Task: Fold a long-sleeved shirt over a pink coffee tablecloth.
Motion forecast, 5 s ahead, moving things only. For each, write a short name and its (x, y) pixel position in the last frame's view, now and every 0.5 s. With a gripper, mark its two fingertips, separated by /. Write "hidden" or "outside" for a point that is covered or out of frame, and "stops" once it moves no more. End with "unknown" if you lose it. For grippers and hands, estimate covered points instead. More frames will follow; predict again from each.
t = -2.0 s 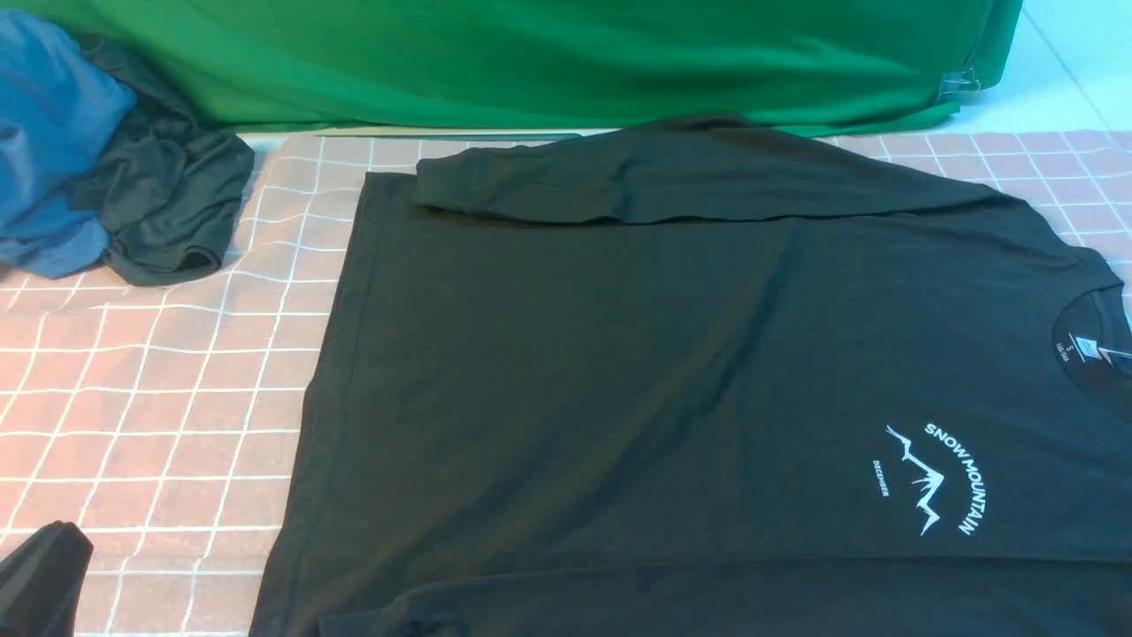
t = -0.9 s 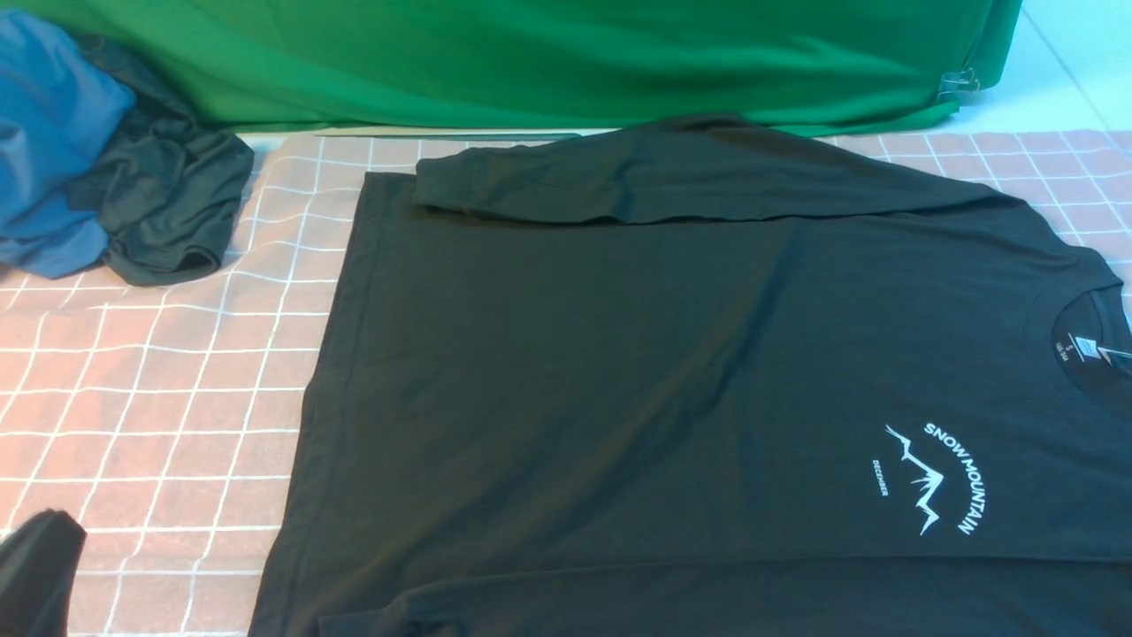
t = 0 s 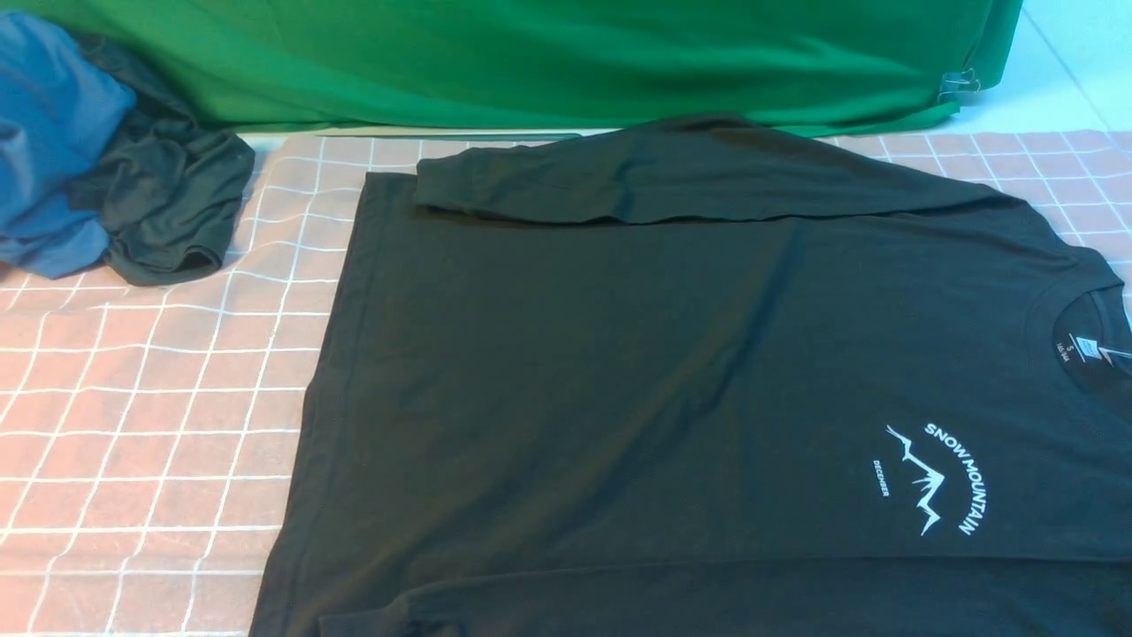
dark long-sleeved shirt: (704, 407) (704, 407) (704, 407) (704, 407) (704, 407) (704, 405) (700, 401) (696, 397) (691, 390) stops
robot's left gripper: outside (299, 490)/(301, 490) (293, 588)/(317, 588) (306, 627)/(380, 633) outside (357, 509)/(365, 510) (371, 283)/(379, 284) (386, 258)/(393, 259) (382, 221)/(388, 222) (411, 197)/(418, 198) (404, 173)/(418, 175)
robot's right gripper: outside outside outside (1090, 396)/(1097, 394) (1090, 388)/(1097, 387) (1091, 377)/(1098, 376) (1092, 364)/(1099, 363) (1087, 374)/(1098, 372) stops

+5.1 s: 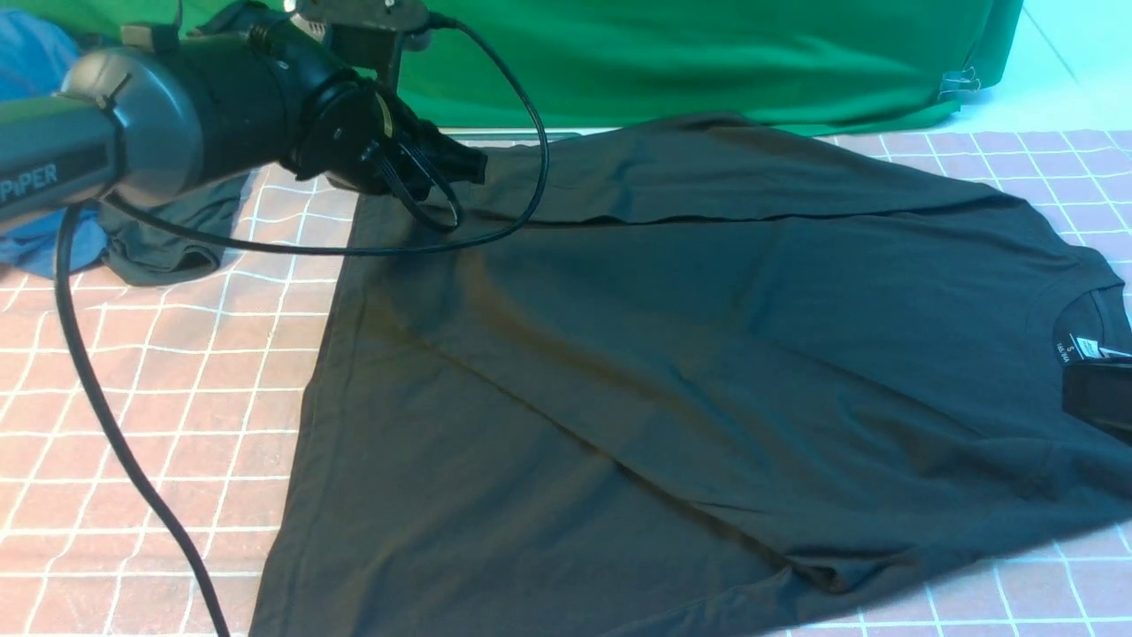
robot's left gripper: (396, 161)/(424, 166) (501, 313)/(516, 312) (806, 586)/(819, 592) (826, 564)/(903, 590) (836, 566)/(892, 582) (860, 568)/(864, 570) (856, 634)/(861, 635) (904, 557)/(920, 562) (904, 625)/(908, 626) (938, 576)/(943, 577) (895, 613)/(900, 614)
robot's right gripper: (1083, 375)/(1101, 371) (1095, 415)/(1109, 412) outside outside outside (1130, 434)/outside (1129, 412)/outside (1128, 455)/outside (1112, 416)/(1118, 416) (1068, 440)/(1073, 441) (989, 477)/(994, 478)

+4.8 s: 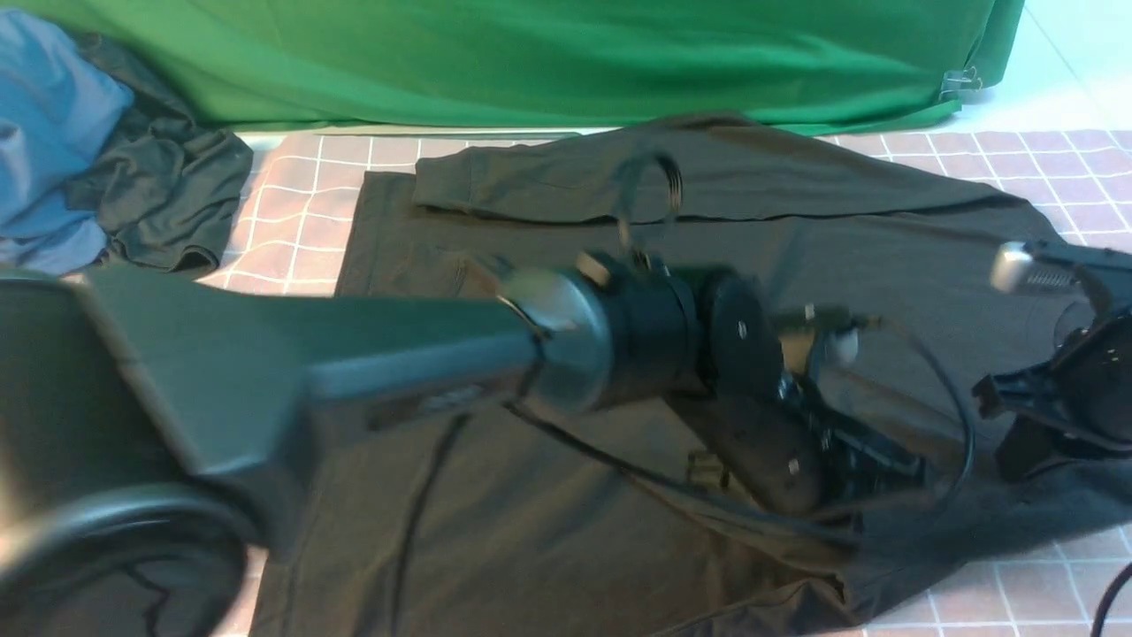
robot's left gripper: (866, 535)/(871, 535) outside (673, 256)/(678, 255) (384, 155)/(397, 148) (387, 170)/(432, 147) (432, 188)/(450, 180) (429, 137)/(434, 135) (425, 115)/(431, 113) (414, 218)/(420, 216) (381, 302)/(388, 300) (363, 334)/(370, 333)
robot's right gripper: (1009, 464)/(1014, 465) (995, 446)/(1001, 447) (1100, 393)/(1110, 395) (1098, 331)/(1109, 331) (1069, 331)/(1079, 330) (1069, 331)/(1079, 330) (1068, 331)/(1080, 330) (1067, 331)/(1081, 330) (1065, 331)/(1083, 330) (1064, 321)/(1086, 320) (1064, 320)/(1086, 320)

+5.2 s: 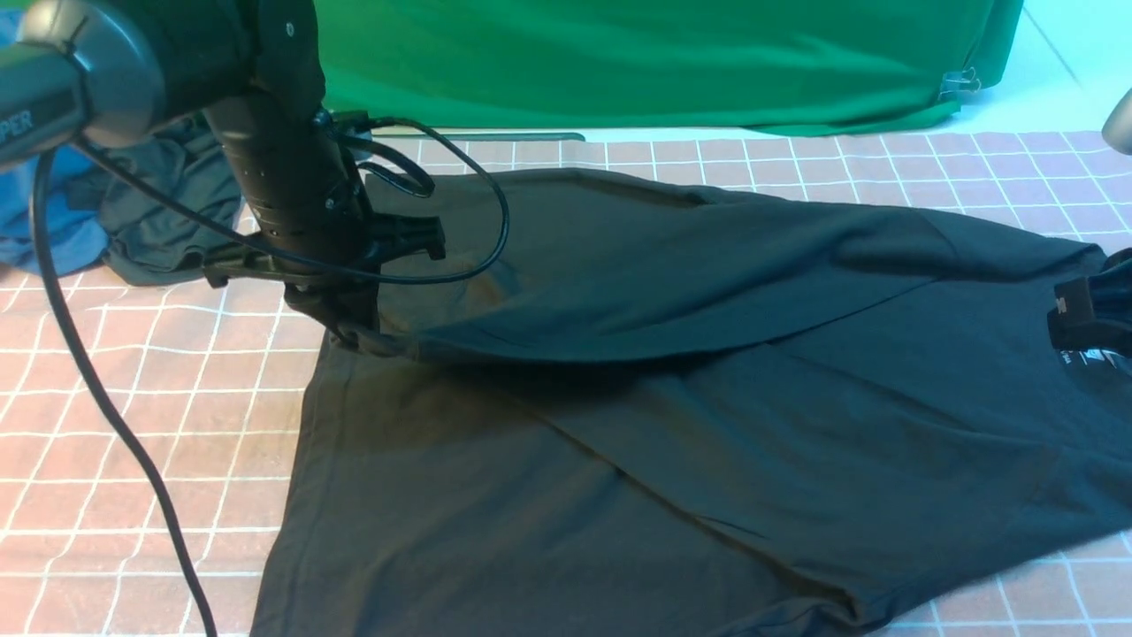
robot's left gripper: (358, 334)/(365, 333) (342, 347)/(374, 345) (411, 369)/(473, 371) (621, 354)/(672, 375) (618, 382)/(661, 410) (636, 370)/(638, 371) (633, 393)/(635, 394) (603, 382)/(634, 400) (601, 341)/(644, 357) (614, 339)/(649, 350) (586, 369)/(622, 381)
robot's right gripper: (1063, 320)/(1085, 320) (1099, 275)/(1127, 275) outside (1077, 311)/(1119, 317) (1077, 309)/(1119, 315) (1077, 293)/(1120, 298) (1093, 223)/outside (1052, 248)/(1118, 263) (1003, 253)/(1060, 271) (1037, 226)/(1041, 227) (1045, 180)/(1072, 187)

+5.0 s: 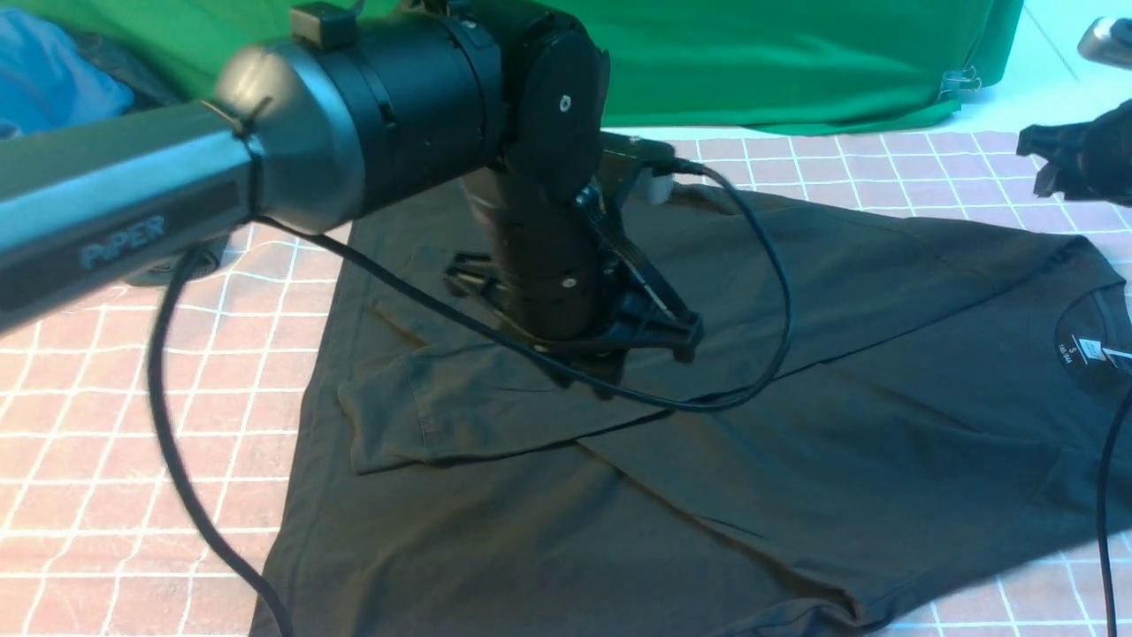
dark long-sleeved shirt: (685, 410) (685, 410) (685, 410) (683, 411) (677, 415) (671, 418) (666, 418) (663, 415) (659, 412) (664, 385) (673, 342)
robot's left gripper: (574, 368)/(610, 380) (310, 469)/(349, 470) outside outside outside (169, 633)/(174, 632) (175, 617)/(180, 616) (180, 614)/(185, 614) (180, 606)/(185, 605) (192, 420)/(197, 418) (230, 250)/(234, 248)
robot's right gripper: (1041, 183)/(1075, 192) outside outside outside outside outside (974, 561)/(1053, 575) (956, 538)/(1021, 549) (983, 513)/(989, 513) (1007, 376)/(1013, 376) (990, 242)/(995, 243)

